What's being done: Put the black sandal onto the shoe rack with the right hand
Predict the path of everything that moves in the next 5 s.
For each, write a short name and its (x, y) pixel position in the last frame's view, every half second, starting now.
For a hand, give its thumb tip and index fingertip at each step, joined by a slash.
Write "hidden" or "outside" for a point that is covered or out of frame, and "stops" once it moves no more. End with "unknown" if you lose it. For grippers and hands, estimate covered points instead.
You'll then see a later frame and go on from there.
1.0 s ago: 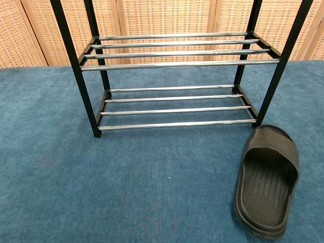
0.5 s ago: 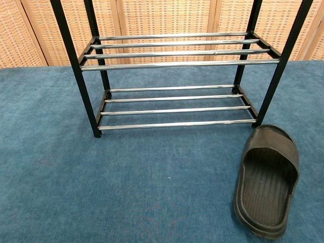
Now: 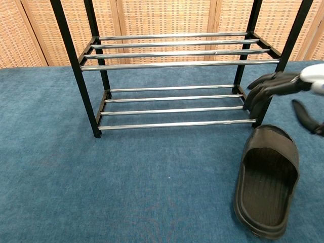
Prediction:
black sandal: (267, 181) (267, 181) (282, 176) (289, 173) (290, 172) (290, 172) (290, 172) (290, 172) (289, 171) (288, 170) (263, 168)
white and black robot hand: (294, 101)/(252, 117) (252, 126)/(227, 140) (281, 127)/(262, 142) (311, 132)/(288, 128) (320, 154)/(271, 115) (310, 186)/(247, 133) (300, 196)/(244, 145) (297, 201)/(245, 150) (296, 202)/(245, 153) (295, 201)/(246, 153) (279, 198)/(218, 157)

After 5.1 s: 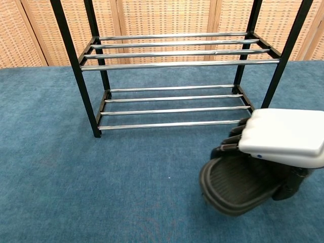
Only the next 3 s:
black sandal: (257, 168) (223, 149) (200, 122) (189, 108) (193, 98) (186, 107) (182, 109)
white and black robot hand: (274, 197)/(212, 158) (247, 169)/(184, 155) (223, 138)/(167, 134) (211, 126)/(160, 122) (214, 113)/(163, 113) (212, 116)/(160, 116) (238, 125)/(182, 105)

